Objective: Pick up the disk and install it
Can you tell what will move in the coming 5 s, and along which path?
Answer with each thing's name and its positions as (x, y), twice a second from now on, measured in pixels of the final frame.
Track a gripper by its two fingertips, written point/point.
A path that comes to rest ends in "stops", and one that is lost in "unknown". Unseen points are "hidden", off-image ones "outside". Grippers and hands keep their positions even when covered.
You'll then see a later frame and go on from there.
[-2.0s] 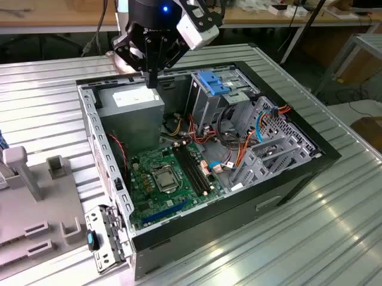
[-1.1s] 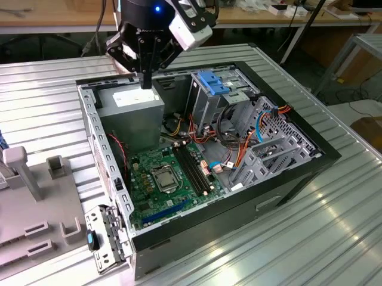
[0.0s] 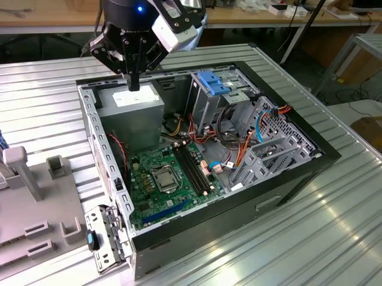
gripper: (136, 89)/(136, 89) (132, 90)/(132, 90) (128, 90)/(128, 90) (124, 91)/(124, 91) (120, 92)/(120, 92) (114, 93)/(114, 93) (110, 93)/(109, 93) (105, 94)/(105, 94) (99, 95)/(98, 95) (90, 95)/(90, 96) (82, 95)/(82, 95)

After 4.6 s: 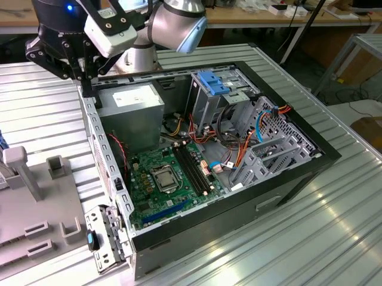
gripper: (89, 95)/(89, 95) (81, 95)/(80, 95) (74, 96)/(73, 96) (67, 95)/(67, 95) (61, 94)/(61, 94) (54, 94)/(54, 94) (38, 95)/(38, 95) (17, 96)/(17, 97) (3, 99)/(2, 99) outside outside

